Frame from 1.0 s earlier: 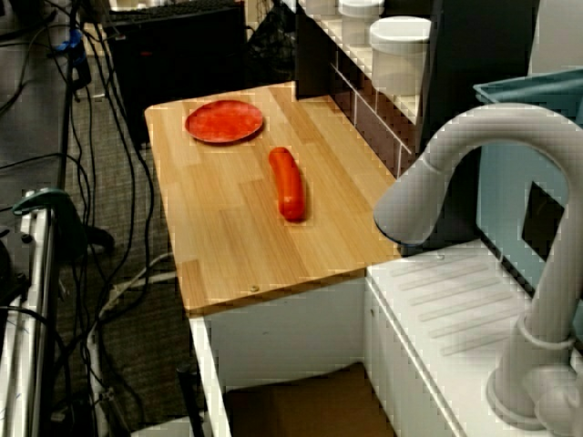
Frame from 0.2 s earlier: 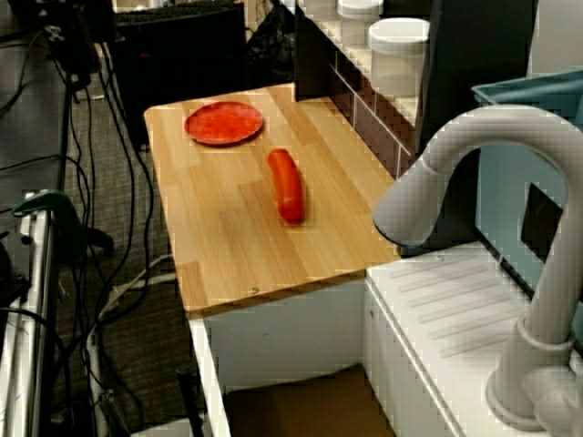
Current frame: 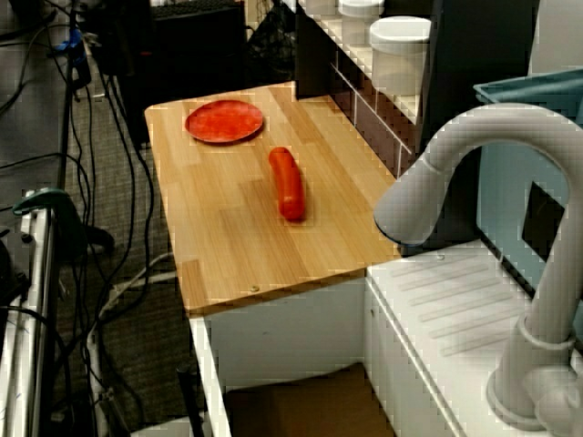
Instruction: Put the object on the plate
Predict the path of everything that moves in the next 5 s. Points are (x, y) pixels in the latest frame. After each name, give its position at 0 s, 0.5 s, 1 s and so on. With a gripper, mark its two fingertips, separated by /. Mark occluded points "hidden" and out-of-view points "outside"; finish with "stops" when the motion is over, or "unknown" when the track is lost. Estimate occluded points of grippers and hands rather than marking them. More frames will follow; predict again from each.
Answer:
red toy sausage: (288, 183) (288, 183) (288, 183) (288, 183) (288, 183) (288, 183) (288, 183) (285, 183) (282, 184) (278, 184) (263, 124)
black robot gripper: (111, 76)/(146, 60) (155, 80)/(197, 62) (195, 96)/(240, 76) (223, 120)/(266, 101) (237, 150)/(278, 130) (240, 159)/(281, 139) (242, 169)/(283, 148) (248, 179)/(284, 159) (254, 189)/(285, 171) (259, 198)/(286, 182) (252, 140)/(271, 123)

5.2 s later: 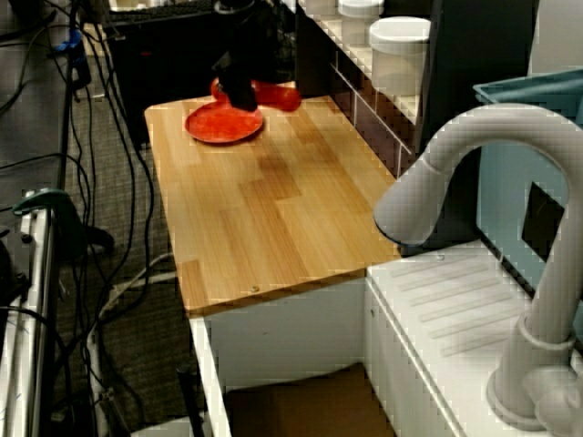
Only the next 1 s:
red toy sausage: (256, 94) (249, 101) (242, 109)
black robot gripper: (248, 110)/(264, 93) (235, 113)/(252, 95) (222, 116)/(241, 97)

